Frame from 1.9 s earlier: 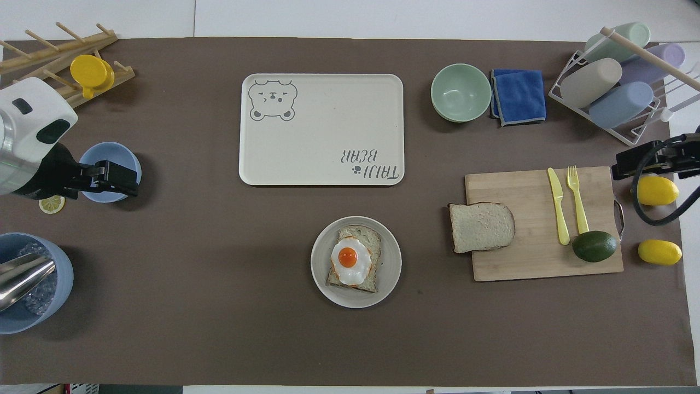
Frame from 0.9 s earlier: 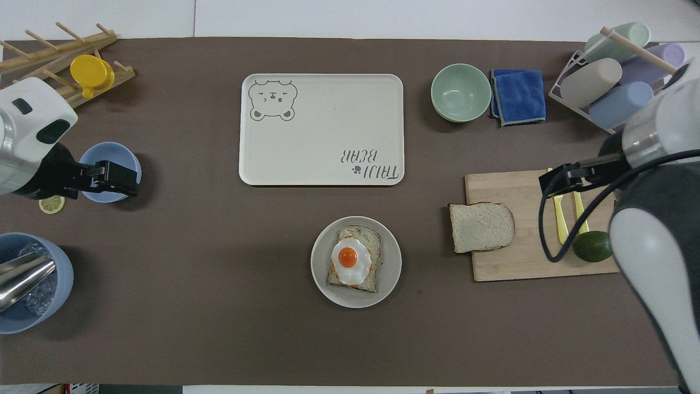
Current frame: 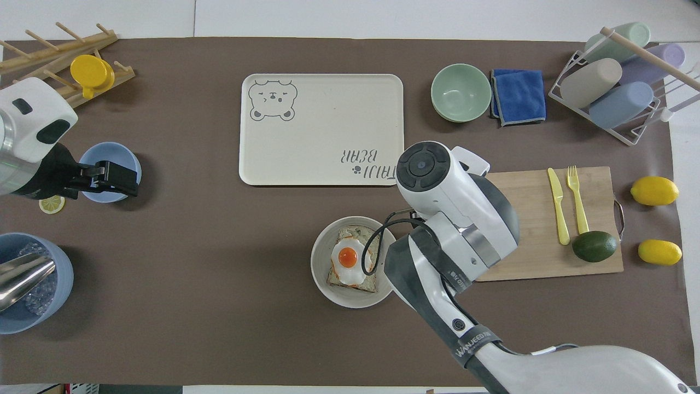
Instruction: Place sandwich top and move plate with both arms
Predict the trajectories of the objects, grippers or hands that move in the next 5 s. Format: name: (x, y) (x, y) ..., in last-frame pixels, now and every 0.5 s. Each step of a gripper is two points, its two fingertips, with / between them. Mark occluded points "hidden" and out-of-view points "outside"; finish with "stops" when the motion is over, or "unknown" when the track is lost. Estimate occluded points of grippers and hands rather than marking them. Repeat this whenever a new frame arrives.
plain bread slice: hidden (481, 227) (481, 227) (480, 226) (465, 227) (400, 245) (362, 256) (358, 259) hidden (355, 260) (355, 260)
robot's left gripper: (131, 188)/(75, 191) (131, 188)/(75, 191) (131, 188)/(75, 191) (131, 188)/(75, 191) (131, 188)/(75, 191) (131, 188)/(75, 191) (131, 188)/(75, 191) (131, 188)/(75, 191) (131, 188)/(75, 191) (135, 189)/(78, 191) (193, 227)/(142, 225)
robot's right gripper: (475, 216)/(433, 223) (475, 221)/(438, 229) (476, 229)/(443, 236) (479, 232)/(454, 238) (457, 232)/(452, 234) (372, 254)/(367, 256) (355, 268)/(351, 269) (349, 268)/(336, 272) (379, 230)/(335, 235) (516, 198)/(459, 193) (601, 184)/(542, 183)

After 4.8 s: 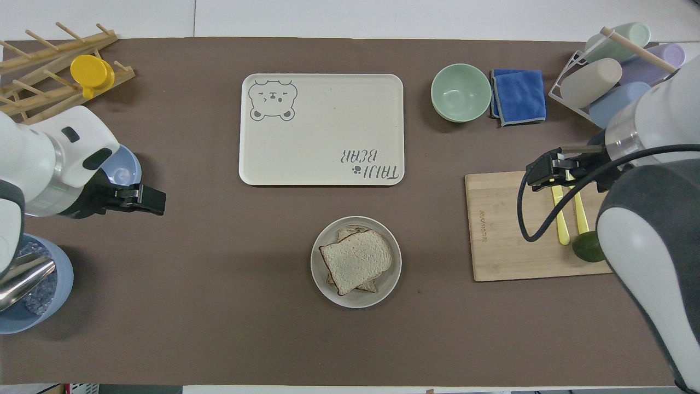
plain bread slice: (355, 260) (355, 260) (355, 260) (355, 260) (355, 260) (355, 260) (359, 264) (361, 262) (346, 206) (324, 137) (320, 118)
round white plate: (355, 262) (355, 262) (355, 262) (355, 262) (355, 262) (355, 262) (357, 264) (358, 263) (341, 210) (319, 142) (313, 123)
bread slice with fried egg: (354, 259) (354, 259) (354, 259) (354, 259) (354, 259) (354, 259) (356, 262) (357, 261) (339, 208) (317, 141) (312, 122)
robot's left gripper: (163, 210)/(109, 209) (249, 258)/(204, 255) (301, 269)/(261, 268) (313, 261)/(276, 267) (322, 265)/(289, 272) (321, 270)/(302, 275) (319, 275)/(315, 276) (318, 273)/(316, 273) (297, 224)/(295, 224) (274, 158)/(273, 159) (273, 131)/(271, 132)
robot's right gripper: (598, 185)/(538, 184) (603, 177)/(546, 179) (645, 182)/(583, 184) (651, 190)/(591, 191) (659, 188)/(601, 192) (661, 186)/(602, 186) stops

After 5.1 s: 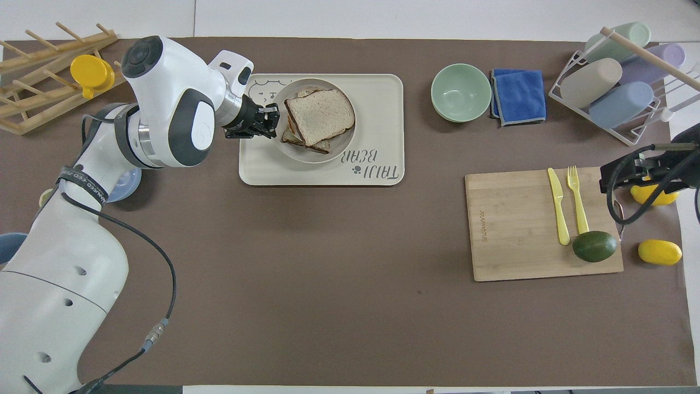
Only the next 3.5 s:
robot's left gripper: (271, 131)/(270, 131) (271, 132)/(270, 133) (276, 127)/(260, 133) (208, 89)/(169, 105) (142, 98)/(91, 112) (122, 164)/(65, 174) (125, 190)/(68, 196) (125, 194)/(68, 198)

